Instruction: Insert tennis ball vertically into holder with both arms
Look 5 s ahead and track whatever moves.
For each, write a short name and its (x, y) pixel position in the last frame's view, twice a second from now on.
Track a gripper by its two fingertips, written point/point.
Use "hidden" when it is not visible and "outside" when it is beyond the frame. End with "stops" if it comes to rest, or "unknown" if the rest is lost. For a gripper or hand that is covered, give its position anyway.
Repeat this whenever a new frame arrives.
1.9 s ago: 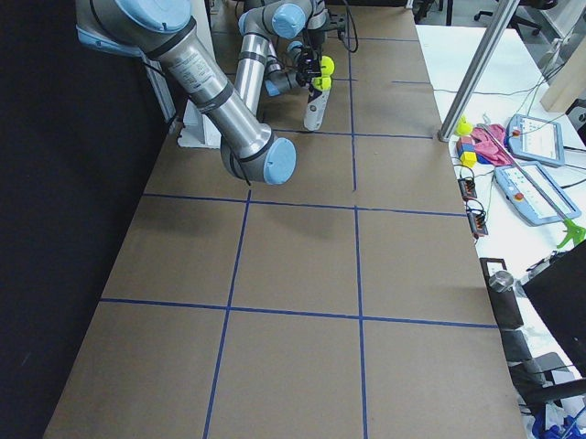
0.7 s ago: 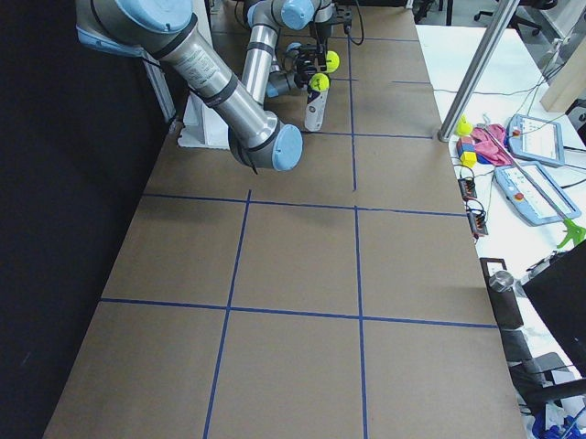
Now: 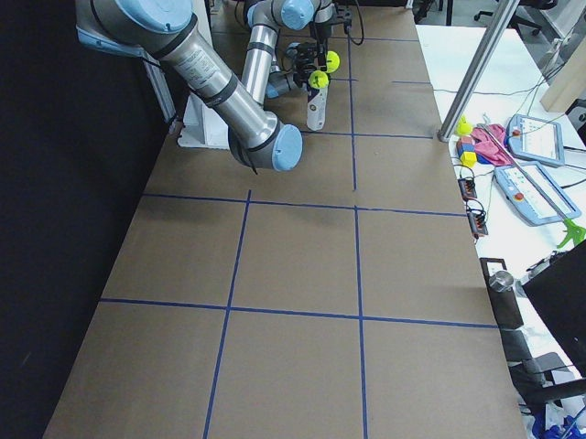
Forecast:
yellow tennis ball: (319, 80) (317, 84) (316, 87) (314, 88) (313, 89) stops
yellow tennis ball: (330, 61) (327, 63) (324, 65) (322, 67) (319, 69) (318, 70) (317, 70) (317, 71) (315, 72) stops
robot's left gripper: (327, 89)/(310, 91) (327, 91)/(311, 93) (325, 95)/(309, 97) stops
robot's right gripper: (325, 59)/(324, 71) (324, 60)/(323, 71) (319, 63)/(319, 73) (317, 65)/(317, 76) (314, 67)/(314, 78) (313, 68)/(313, 78) (313, 68)/(312, 78) (312, 69)/(312, 79) (311, 71)/(311, 81) stops

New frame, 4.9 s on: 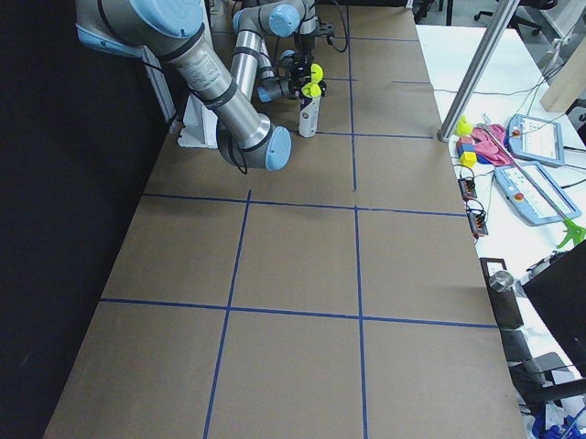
yellow tennis ball: (311, 91) (310, 103) (308, 115) (307, 127) stops
yellow tennis ball: (313, 74) (312, 77) (311, 79) (310, 81) (311, 80) (312, 83) (310, 95) (308, 106) (307, 115) stops
robot's left gripper: (323, 96)/(303, 99) (324, 96)/(303, 99) (324, 96)/(304, 99) (324, 96)/(304, 99) (324, 96)/(304, 99) (324, 96)/(304, 99) (324, 96)/(304, 99) (325, 95)/(305, 97) (326, 84)/(305, 87) (328, 81)/(308, 84) (332, 79)/(311, 83)
robot's right gripper: (309, 72)/(309, 82) (307, 75)/(307, 85) (305, 80)/(305, 89) (305, 80)/(306, 90) (306, 79)/(307, 88) (308, 78)/(308, 88) (308, 73)/(308, 87) (308, 71)/(309, 85) (310, 70)/(311, 84) (314, 63)/(314, 79) (328, 57)/(329, 74)

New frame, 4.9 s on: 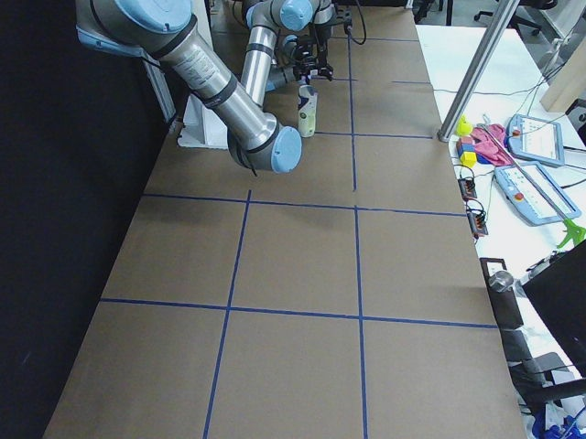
robot's left gripper: (330, 80)/(310, 84) (338, 72)/(317, 77) (352, 65)/(331, 72) (366, 61)/(347, 69) (379, 48)/(362, 57) (380, 34)/(367, 44) (372, 12)/(365, 23) outside/(347, 9) outside/(334, 6) outside/(330, 2) outside/(331, 1)
robot's right gripper: (323, 57)/(324, 74) (344, 68)/(347, 85) (364, 98)/(372, 116) (372, 136)/(385, 156) (368, 185)/(386, 208) (349, 225)/(367, 252) (334, 263)/(347, 295) (325, 300)/(340, 332) (310, 304)/(325, 335) (312, 287)/(326, 318) (307, 293)/(320, 325)

